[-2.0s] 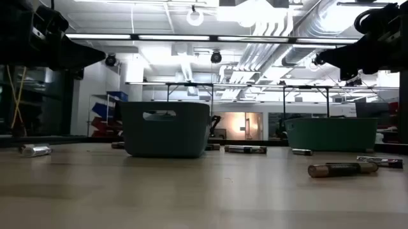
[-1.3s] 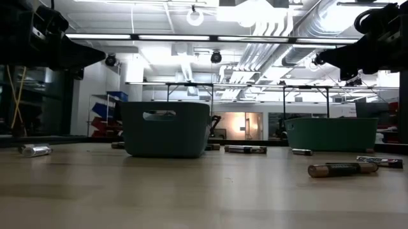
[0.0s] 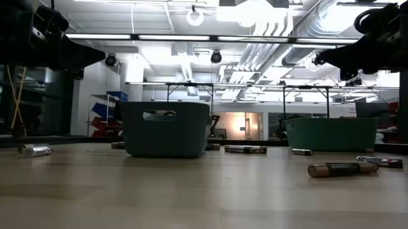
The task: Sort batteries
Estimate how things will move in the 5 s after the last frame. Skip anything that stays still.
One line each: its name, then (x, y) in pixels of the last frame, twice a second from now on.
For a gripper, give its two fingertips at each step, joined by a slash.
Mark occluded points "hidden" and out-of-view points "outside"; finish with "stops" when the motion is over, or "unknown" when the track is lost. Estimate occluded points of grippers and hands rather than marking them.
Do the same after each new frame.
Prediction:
black and silver battery: (380, 162) (380, 162) (380, 162) (380, 162) (380, 162) (380, 162) (380, 162) (384, 161) (346, 118) (313, 82) hidden
robot's right gripper: (320, 57)/(320, 57) (320, 57)/(320, 57) (320, 57)/(320, 57) outside (407, 49)/(407, 49) outside (381, 147)/(386, 152) (379, 163)/(384, 165) (363, 140)/(363, 140) (311, 88)/(313, 88) (289, 86)/(301, 90)

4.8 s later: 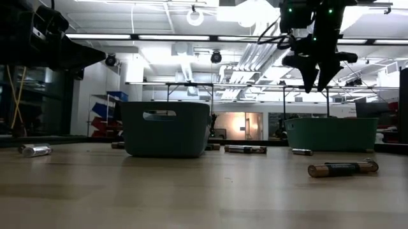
black and silver battery: (302, 152) (302, 152) (302, 152) (304, 115) hidden hidden hidden hidden hidden hidden hidden
black and silver battery: (371, 165) (371, 165) (371, 165) (371, 165) (371, 165) (371, 165) (371, 165) (379, 165) (330, 95) hidden hidden
robot's right gripper: (306, 93)/(318, 92) (292, 113)/(304, 115) (300, 158)/(308, 155) (303, 114)/(303, 114) (314, 106)/(320, 106) (335, 91)/(353, 96) (354, 152)/(395, 161) (372, 174)/(376, 174) (328, 97)/(329, 97) (289, 98)/(301, 100) (247, 117)/(256, 122)

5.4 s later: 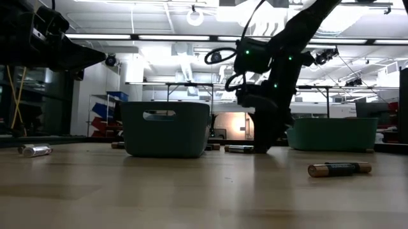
black and silver battery: (256, 150) (278, 128) (309, 98) hidden hidden hidden hidden hidden hidden hidden hidden
black and silver battery: (240, 149) (241, 149) (242, 149) (242, 149) (243, 149) (272, 118) hidden hidden hidden hidden hidden
black and silver battery: (254, 148) (254, 148) (254, 148) (254, 148) (254, 148) (254, 148) (254, 148) (254, 148) (254, 148) (244, 148) (230, 148)
black and copper battery: (232, 148) (228, 148) (223, 147) (228, 148) stops
robot's right gripper: (256, 154)/(263, 154) (266, 117)/(267, 117) (312, 106)/(321, 105) (240, 96)/(250, 106) (240, 152)/(250, 153) (259, 113)/(260, 113) (310, 105)/(319, 104) (262, 113)/(278, 118) (253, 147)/(270, 152) (252, 146)/(268, 152) (238, 113)/(251, 116)

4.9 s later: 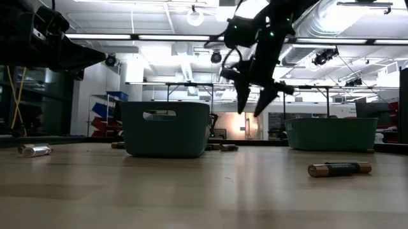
black and silver battery: (230, 148) (233, 148) (237, 148) (273, 114) (312, 81) (332, 117) hidden hidden hidden hidden hidden
robot's left gripper: (105, 57)/(105, 57) (105, 57)/(105, 57) (105, 57)/(105, 57) (105, 57)/(105, 57) (105, 57)/(105, 57) (105, 57)/(105, 57) (109, 51)/(109, 51) (121, 9)/(121, 9) (146, 68)/(146, 68) (136, 122)/(143, 119) (140, 140)/(150, 138)
robot's right gripper: (240, 114)/(254, 117) (231, 138)/(244, 140) (234, 151)/(243, 151) (261, 116)/(262, 115) (310, 81)/(312, 79) (324, 94)/(333, 92) (301, 79)/(310, 81) (288, 73)/(296, 77) (284, 71)/(292, 75) stops

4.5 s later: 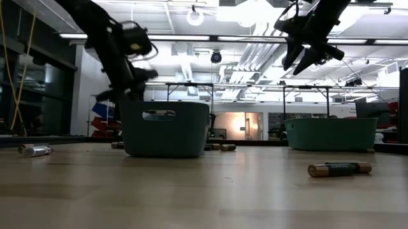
robot's left gripper: (137, 119)/(143, 116) (138, 141)/(149, 139) (145, 149)/(155, 149) (142, 153)/(143, 154) (160, 111)/(160, 111) (230, 78)/(231, 78) (289, 76)/(290, 75) (276, 79)/(284, 70) (196, 65)/(199, 59) (101, 103)/(101, 96) (57, 112)/(69, 109)
robot's right gripper: (284, 71)/(293, 75) (284, 71)/(293, 75) (284, 71)/(293, 75) (285, 71)/(293, 75) (285, 71)/(293, 74) (270, 17)/(275, 25) (274, 9)/(278, 18) (273, 8)/(277, 17) (265, 20)/(269, 28) (261, 25)/(266, 33) (259, 28)/(264, 36)

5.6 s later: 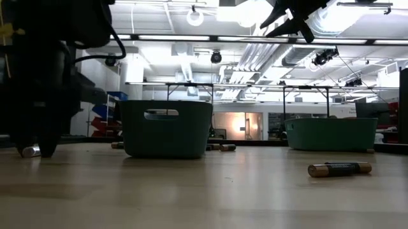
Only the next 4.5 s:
silver battery: (37, 151) hidden hidden hidden hidden (216, 40) hidden hidden hidden hidden
green plastic basket: (331, 134) (330, 134) (330, 134) (329, 134) (308, 134) (288, 133) (279, 133) stops
robot's left gripper: (27, 161)/(46, 163) (64, 126)/(67, 126) (139, 53)/(141, 51) outside outside (190, 14)/(190, 12) (255, 55)/(259, 50) (200, 66)/(206, 56) (121, 115)/(121, 115) (40, 123)/(48, 123)
robot's right gripper: (260, 28)/(265, 36) (260, 29)/(265, 37) (308, 87)/(313, 88) (298, 133)/(298, 133) (246, 123)/(246, 123) (250, 45)/(250, 45) (279, 9)/(279, 9) (281, 14)/(281, 14) (271, 28)/(271, 28) (269, 31)/(269, 31)

